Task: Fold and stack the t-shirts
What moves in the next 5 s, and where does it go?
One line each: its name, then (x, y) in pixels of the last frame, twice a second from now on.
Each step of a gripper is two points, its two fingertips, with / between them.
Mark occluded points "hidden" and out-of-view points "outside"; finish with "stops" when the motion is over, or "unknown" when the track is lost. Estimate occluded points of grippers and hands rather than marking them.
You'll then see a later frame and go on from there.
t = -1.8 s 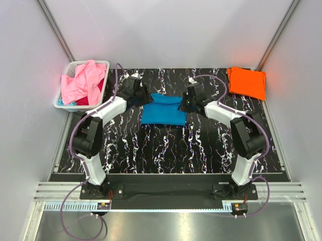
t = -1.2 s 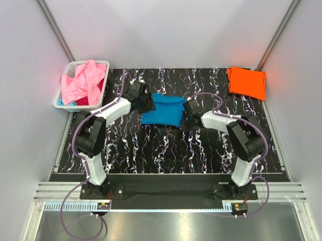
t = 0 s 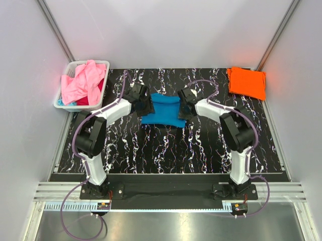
folded blue t-shirt: (164, 111) (167, 115) (170, 126) (168, 130) (162, 132) (162, 133) (162, 133) (162, 133) (163, 131) (164, 130) (168, 130)
robot's left gripper: (147, 114)/(154, 112) (145, 116)/(152, 114) (150, 129)/(157, 128) (143, 133)/(150, 132) (135, 136)/(142, 134) (141, 126)/(149, 124) (142, 118)/(150, 115) (141, 118)/(149, 115) (143, 116)/(151, 114) (144, 116)/(151, 113) (146, 115)/(153, 112)
robot's right gripper: (180, 118)/(182, 119) (183, 127)/(184, 128) (184, 141)/(185, 141) (189, 147)/(190, 148) (195, 149)/(196, 149) (185, 130)/(188, 131) (179, 124)/(186, 124) (182, 122)/(185, 122) (182, 121)/(182, 121) (184, 120)/(184, 120) (188, 119)/(188, 119)

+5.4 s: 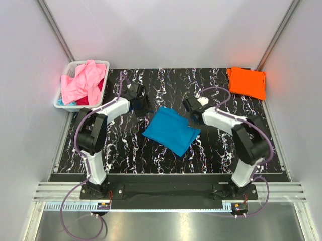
folded blue t-shirt: (172, 131) (169, 131) (169, 131) (169, 131) (169, 131) (172, 129) (183, 116) (206, 92) (230, 83) (245, 83) (249, 82)
robot's left gripper: (146, 115)/(153, 112) (146, 115)/(153, 112) (146, 114)/(154, 111) (146, 116)/(153, 113) (145, 116)/(152, 113) (145, 116)/(152, 113) (145, 120)/(152, 116) (147, 127)/(155, 124) (147, 128)/(154, 125) (149, 130)/(156, 128) (150, 131)/(157, 128)
robot's right gripper: (195, 127)/(195, 127) (192, 125)/(202, 127) (189, 122)/(201, 125) (186, 135)/(196, 140) (183, 133)/(189, 136) (191, 135)/(191, 135) (199, 109)/(199, 109) (219, 80)/(219, 80) (245, 70)/(245, 70) (262, 77)/(262, 77) (270, 73)/(270, 73)

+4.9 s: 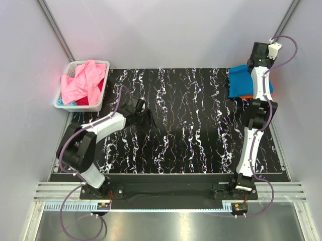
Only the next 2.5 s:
robot's left gripper: (150, 131)/(157, 128) (150, 131)/(158, 129) (147, 128)/(155, 126) (123, 109)/(131, 104) (114, 113)/(128, 106) (113, 112)/(129, 106)
robot's right gripper: (268, 72)/(268, 72) (263, 77)/(274, 83) (245, 82)/(258, 88) (201, 104)/(212, 107) (191, 118)/(204, 120) (187, 119)/(200, 120)

